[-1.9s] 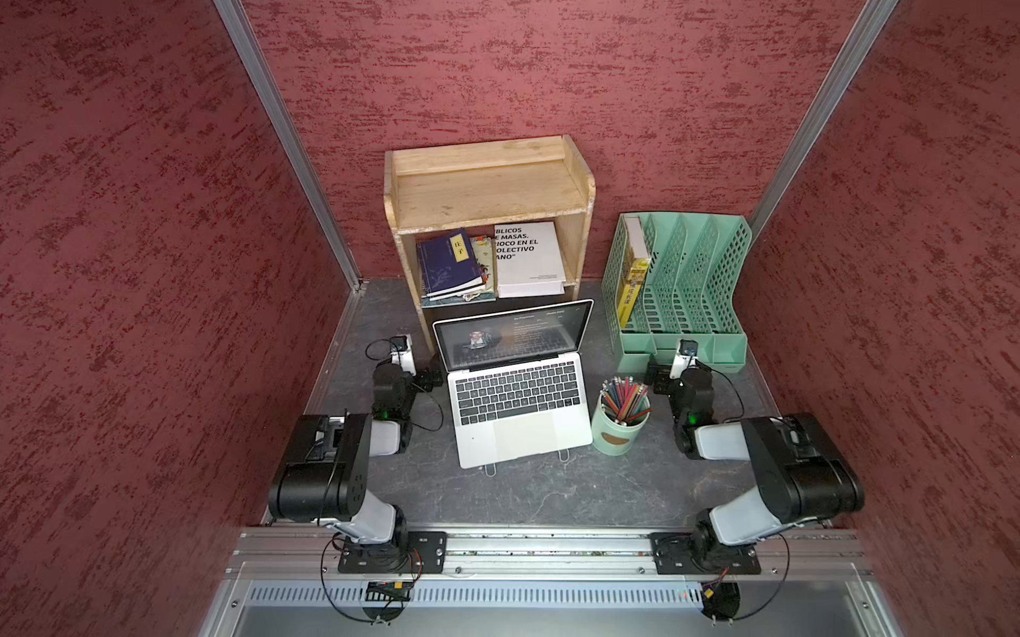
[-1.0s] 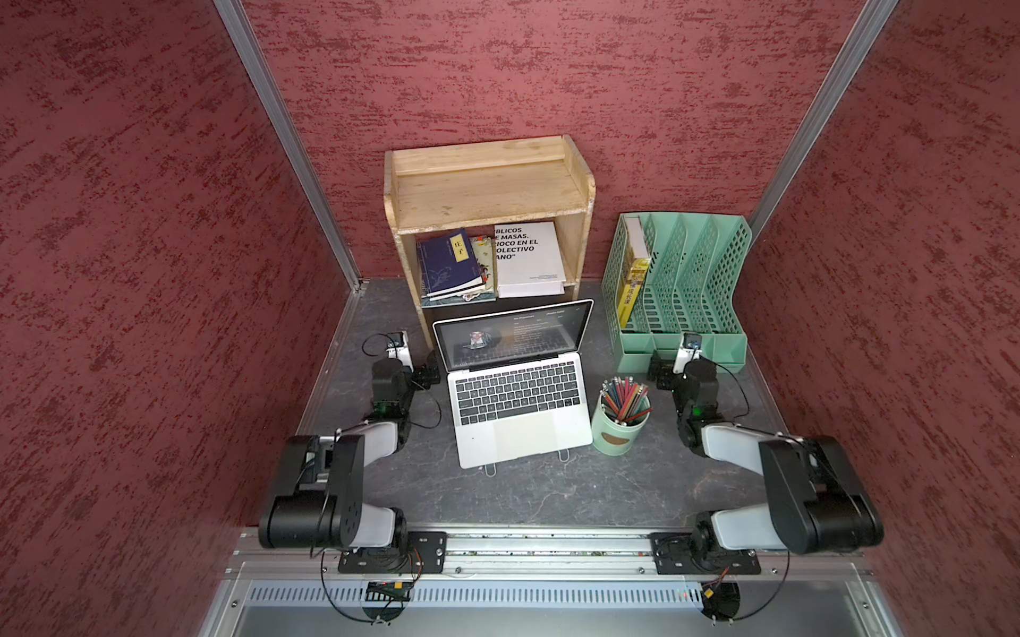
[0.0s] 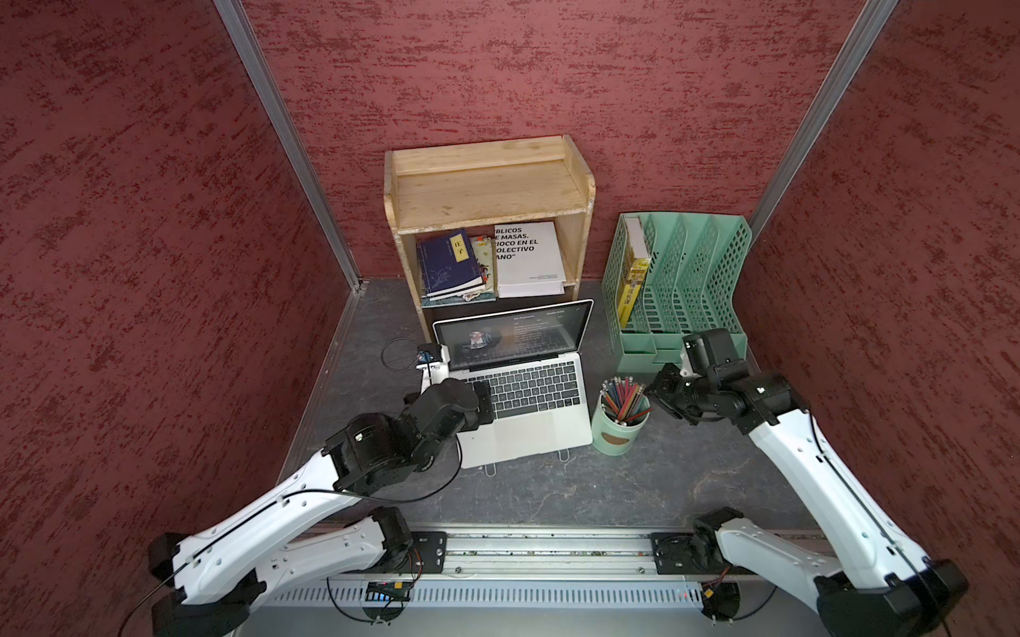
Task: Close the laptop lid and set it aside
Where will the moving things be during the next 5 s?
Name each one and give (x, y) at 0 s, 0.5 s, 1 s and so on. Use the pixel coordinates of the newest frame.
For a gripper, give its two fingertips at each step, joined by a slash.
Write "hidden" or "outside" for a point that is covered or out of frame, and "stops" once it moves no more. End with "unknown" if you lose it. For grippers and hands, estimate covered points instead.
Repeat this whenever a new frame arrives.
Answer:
green cup of colored pencils: (618, 420) (618, 420) (618, 420) (619, 419) (645, 406) (693, 399) (733, 399) (742, 398) stops
robot's left gripper: (441, 393)/(488, 386) (442, 375)/(490, 367) (440, 368)/(488, 358) (435, 369)/(481, 357) (436, 362)/(483, 351) (428, 334)/(479, 325) (416, 322)/(467, 312) (393, 324)/(441, 305) (390, 343)/(425, 310) (413, 339)/(440, 301) (424, 354)/(445, 314)
robot's right gripper: (644, 392)/(651, 397) (645, 414)/(655, 422) (639, 416)/(646, 421) (639, 418)/(643, 421) (671, 412)/(674, 413) (729, 412)/(732, 414) (777, 402)/(780, 404) (776, 397)/(778, 399) (760, 374)/(800, 407) (709, 293)/(743, 323) (579, 283)/(615, 303)

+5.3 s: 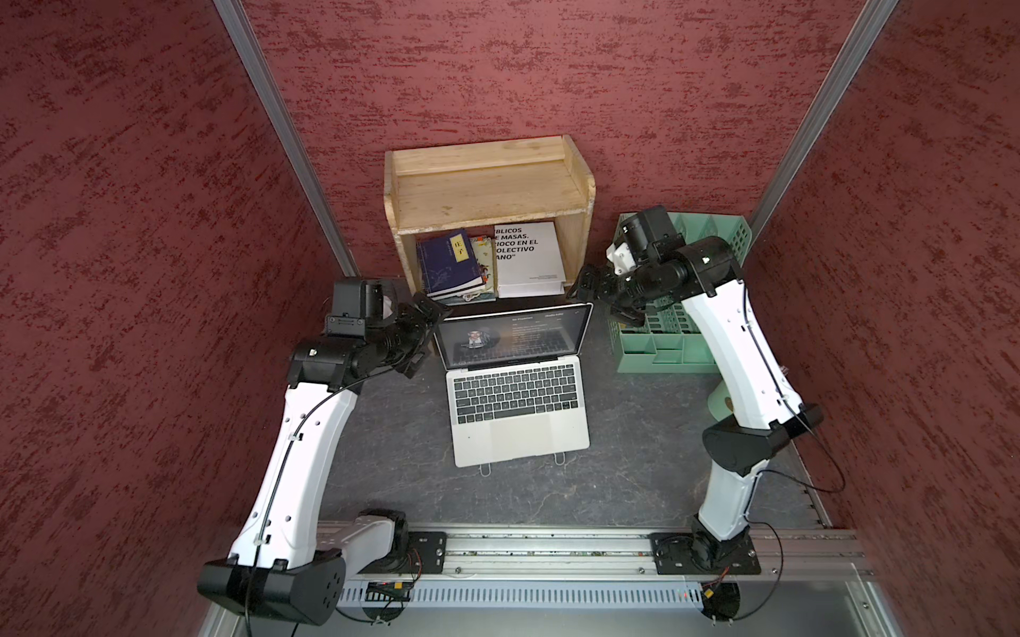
silver laptop: (515, 384) (516, 385) (516, 389) (516, 395) (517, 403) (519, 409) stops
robot's left gripper: (430, 350)/(450, 310) (441, 354)/(461, 317) (444, 358)/(463, 324) (445, 371)/(463, 339) (443, 392)/(461, 360) (436, 422)/(459, 384) (414, 451)/(441, 410) (416, 445)/(443, 405) (424, 439)/(449, 401) (429, 439)/(456, 408) (436, 430)/(461, 415)
robot's right gripper: (569, 297)/(607, 315) (558, 319)/(596, 334) (557, 325)/(597, 339) (569, 325)/(606, 345) (572, 347)/(610, 366) (578, 374)/(615, 393) (576, 396)/(613, 413) (577, 414)/(616, 426) (575, 425)/(614, 433) (573, 424)/(611, 430) (576, 420)/(610, 420)

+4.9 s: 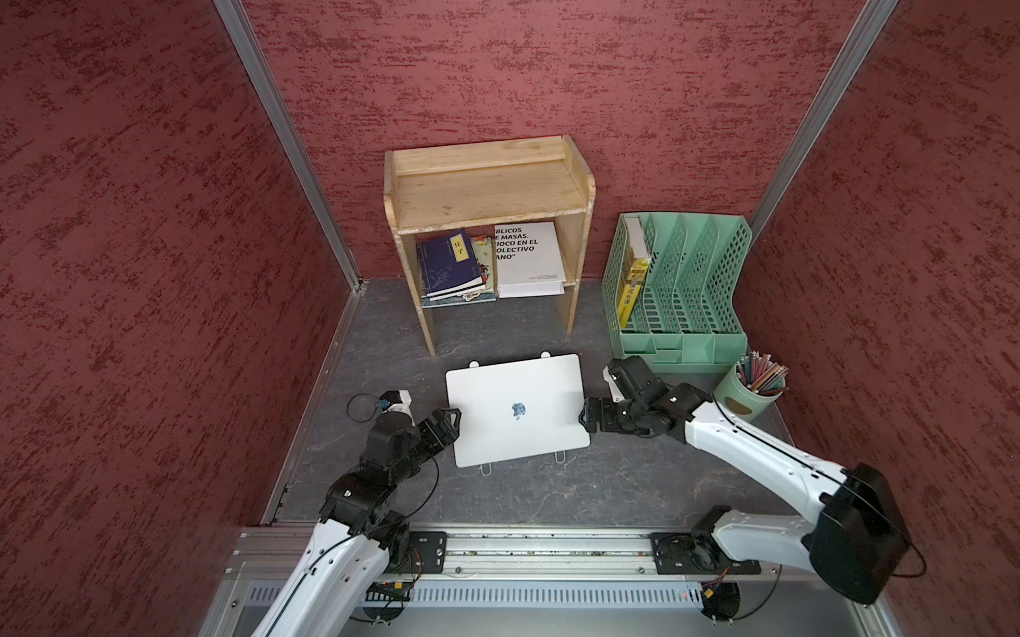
silver laptop: (518, 411) (518, 411) (518, 411) (518, 411) (518, 410) (517, 403) (516, 386) (514, 335) (511, 270) (510, 226) (513, 200)
robot's left gripper: (433, 431)/(460, 413) (439, 424)/(462, 413) (445, 427)/(468, 417) (449, 424)/(471, 416) (455, 418)/(474, 411) (457, 415)/(469, 410) (453, 398)/(461, 394) (442, 349)/(450, 345) (426, 258)/(433, 252) (437, 238)/(441, 231) (433, 212)/(435, 206)
robot's right gripper: (579, 421)/(615, 423) (577, 412)/(600, 411) (573, 406)/(589, 407) (569, 412)/(580, 414) (568, 410)/(576, 413) (569, 398)/(574, 400) (570, 390)/(574, 392) (577, 340)/(581, 342) (577, 241)/(579, 246) (570, 213)/(572, 220) (576, 184)/(576, 190)

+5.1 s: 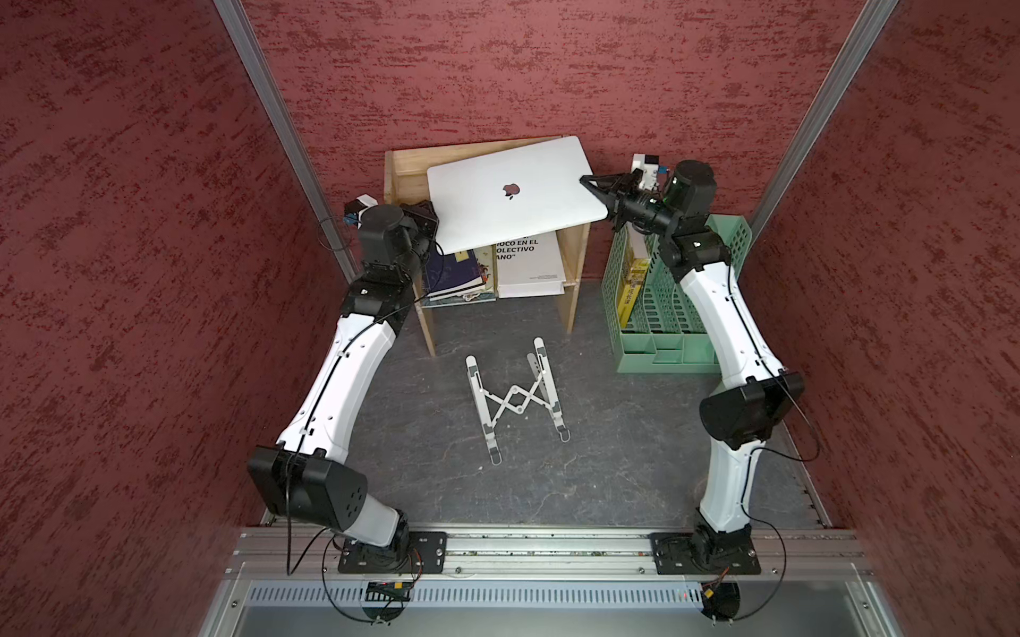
silver laptop: (513, 194) (504, 199) (494, 196) (473, 207) (451, 212) (451, 212) (451, 212) (451, 212) (452, 208) (461, 202) (472, 197)
wooden shelf with books: (491, 236) (491, 236) (491, 236) (478, 237) (462, 237) stops
robot's left gripper: (433, 207)/(434, 202) (420, 200)/(421, 198) (408, 171)/(408, 170) (465, 213)/(466, 194) (470, 211)/(476, 173) (452, 242)/(471, 207) (459, 282)/(478, 252) (446, 258)/(455, 231) (445, 225)/(445, 221) (455, 225)/(455, 220) (469, 218)/(469, 213)
robot's right gripper: (578, 179)/(578, 185) (567, 186)/(567, 193) (556, 196)/(556, 208) (536, 203)/(535, 210) (519, 209)/(519, 215) (519, 208)/(519, 215) (519, 208)/(519, 215) (519, 209)/(519, 215) (519, 208)/(519, 214) (520, 193)/(522, 232) (558, 228)/(572, 262)

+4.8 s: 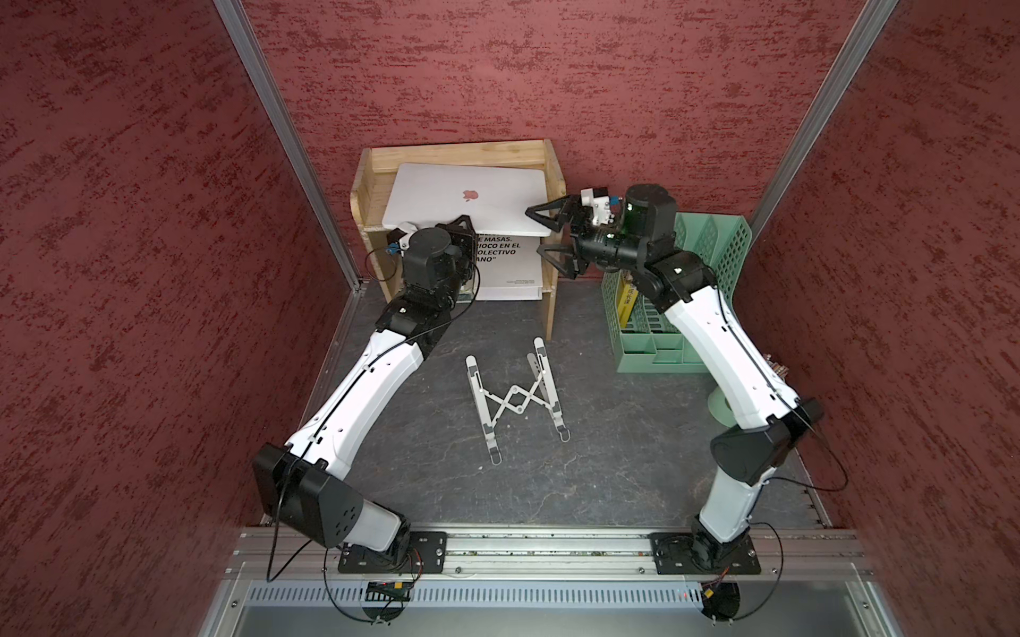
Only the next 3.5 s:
robot's left gripper: (466, 222)/(466, 217) (472, 217)/(472, 212) (473, 216)/(472, 205) (470, 232)/(458, 193) (440, 315)/(460, 283) (376, 373)/(415, 358) (388, 368)/(426, 360) (396, 357)/(433, 353)
robot's right gripper: (531, 209)/(541, 247) (575, 242)/(590, 275) (584, 255)/(600, 287) (589, 257)/(605, 289) (630, 278)/(661, 301) (646, 350)/(689, 352) (655, 364)/(694, 368) (645, 353)/(683, 353)

